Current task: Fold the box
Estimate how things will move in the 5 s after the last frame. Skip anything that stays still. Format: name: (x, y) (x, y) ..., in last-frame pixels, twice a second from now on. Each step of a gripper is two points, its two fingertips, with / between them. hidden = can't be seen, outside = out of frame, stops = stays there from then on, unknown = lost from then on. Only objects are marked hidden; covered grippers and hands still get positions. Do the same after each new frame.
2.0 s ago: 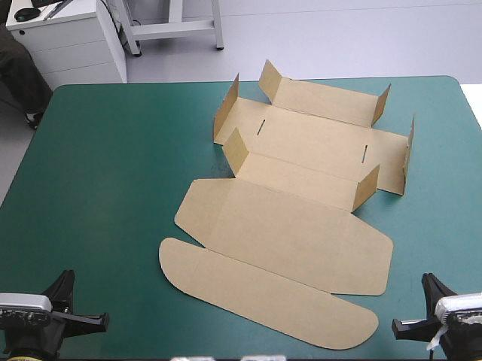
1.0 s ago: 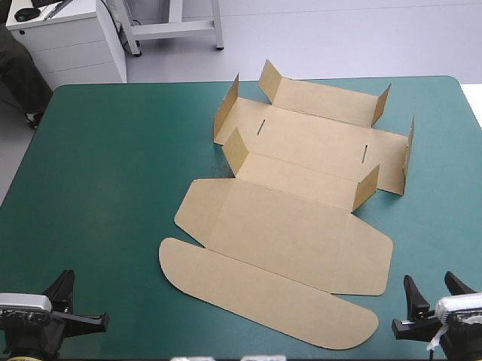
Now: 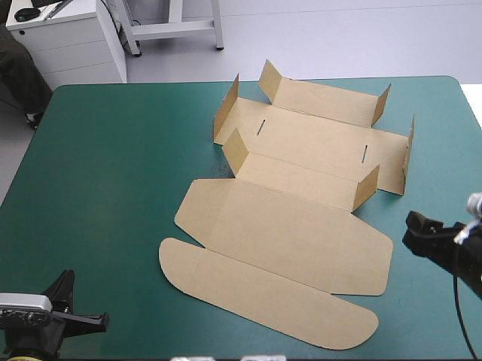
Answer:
brown cardboard box: (290, 207) (290, 207) (290, 207) (290, 207) (293, 206) (294, 204) (262, 222) (246, 224) stops
left gripper: (66, 271)/(72, 271) (66, 271)/(72, 271) (66, 271)/(72, 271) (66, 271)/(72, 271) (66, 271)/(72, 271) (66, 271)/(72, 271) (66, 271)/(72, 271) (66, 271)/(72, 271) (65, 271)/(73, 271) (58, 269)/(81, 270) (53, 252)/(95, 259)
right gripper: (410, 213)/(444, 223) (390, 189)/(423, 199) (365, 176)/(400, 190) (351, 184)/(378, 196) (358, 186)/(363, 187) (342, 155)/(347, 155) (278, 145)/(280, 141) (248, 151)/(249, 146) (253, 142)/(260, 132) (275, 142)/(298, 125) (311, 185)/(344, 171)

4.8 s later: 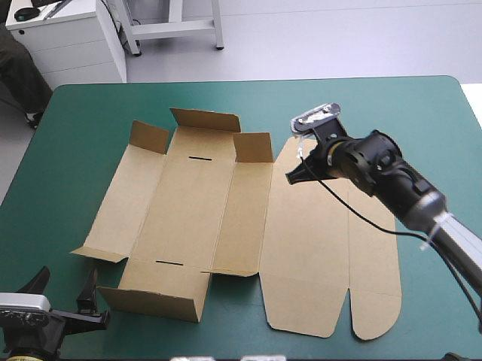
brown cardboard box: (247, 226) (247, 226) (247, 226) (247, 226) (247, 226) (248, 226) (250, 226) (250, 225) (249, 229) (251, 241) (257, 247)
left gripper: (46, 267)/(95, 269) (66, 223)/(94, 239) (85, 191)/(94, 212) (101, 199)/(98, 205) (117, 214)/(111, 220) (128, 219)/(124, 223) (133, 223)/(131, 226) (133, 222)/(129, 225) (145, 194)/(142, 198) (175, 155)/(173, 160) (191, 153)/(190, 158)
right gripper: (295, 174)/(327, 159) (342, 207)/(378, 194) (382, 238)/(421, 227) (395, 255)/(435, 247) (397, 257)/(437, 250) (398, 258)/(438, 251) (398, 258)/(438, 251) (398, 259)/(438, 252) (399, 262)/(439, 254) (398, 265)/(438, 257) (393, 267)/(434, 260)

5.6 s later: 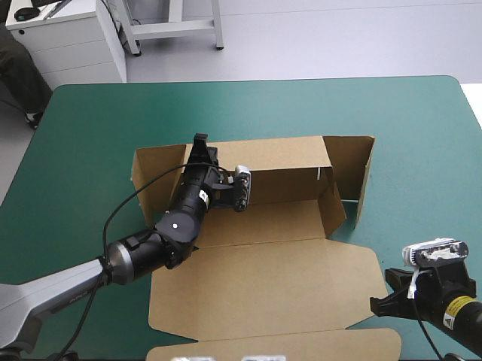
brown cardboard box: (265, 253) (270, 261) stops
left gripper: (212, 150)/(212, 156) (223, 156)/(222, 162) stops
right gripper: (388, 270)/(429, 263) (388, 271)/(429, 264) (391, 255)/(431, 250) (400, 213)/(437, 214) (392, 134)/(426, 140) (380, 97)/(416, 103) (369, 129)/(400, 132) (372, 170)/(388, 172) (351, 209)/(358, 213) (332, 218)/(335, 224) (326, 219)/(329, 226)

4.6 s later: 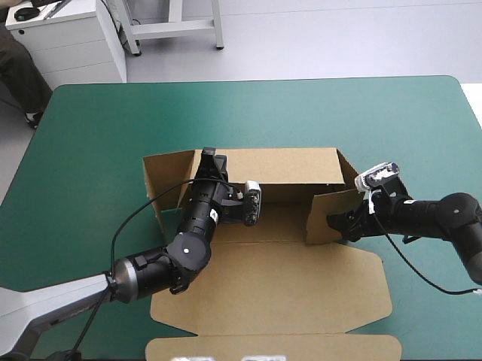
brown cardboard box: (266, 262) (266, 261) (266, 260) (266, 260) (268, 259) (271, 255) (273, 245) (271, 236) stops
left gripper: (221, 156)/(221, 162) (221, 156)/(221, 162) (222, 156)/(221, 162) (223, 156)/(222, 164) (225, 152)/(223, 168) (231, 151)/(227, 174) (243, 161)/(237, 184) (244, 170)/(240, 191) (172, 143)/(167, 157) (85, 137)/(82, 147) (73, 161)/(76, 179)
right gripper: (328, 218)/(331, 224) (324, 218)/(332, 224) (316, 210)/(345, 213) (323, 204)/(351, 207) (329, 202)/(346, 202) (331, 196)/(342, 194) (329, 181)/(339, 179) (327, 170)/(335, 169) (325, 171)/(333, 170) (324, 170)/(332, 169) (328, 163)/(336, 162)

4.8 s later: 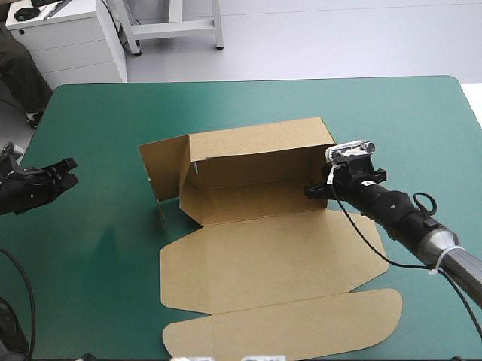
brown cardboard box: (268, 238) (269, 234) (273, 243) (277, 252) (277, 253) (278, 253) (278, 253) (278, 250) (277, 232) (276, 214) (276, 204)
left gripper: (73, 161)/(76, 179) (73, 160)/(75, 178) (74, 160)/(76, 179) (75, 160)/(77, 179) (75, 160)/(77, 179) (75, 160)/(77, 178) (75, 159)/(77, 178) (75, 160)/(77, 178) (76, 161)/(77, 179) (77, 163)/(78, 179) (93, 162)/(93, 176)
right gripper: (322, 169)/(331, 168) (333, 156)/(341, 157) (335, 171)/(343, 171) (337, 186)/(346, 186) (335, 177)/(355, 177) (333, 169)/(365, 167) (328, 170)/(368, 169) (323, 183)/(361, 181) (333, 165)/(360, 163) (343, 146)/(358, 144) (346, 135)/(354, 133)

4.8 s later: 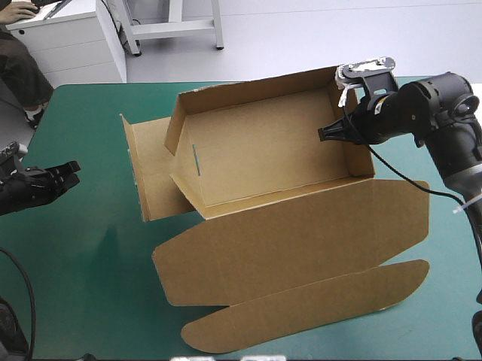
brown cardboard box: (276, 204) (276, 205) (277, 207) (278, 208) (280, 208) (269, 211) (265, 210) (267, 208) (269, 212) (269, 218) (270, 241)
left gripper: (78, 164)/(78, 180) (114, 160)/(115, 171) (151, 155)/(152, 163) (181, 150)/(181, 155) (200, 143)/(200, 148) (205, 151)/(205, 156) (211, 147)/(210, 152) (200, 148)/(188, 155) (197, 148)/(181, 153) (202, 148)/(188, 151) (210, 174)/(197, 172)
right gripper: (349, 135)/(357, 134) (342, 134)/(350, 132) (336, 133)/(344, 131) (332, 131)/(340, 130) (333, 131)/(341, 129) (318, 132)/(326, 130) (315, 131)/(323, 130) (317, 130)/(325, 128) (324, 137)/(333, 136) (330, 150)/(339, 149) (323, 176)/(336, 174)

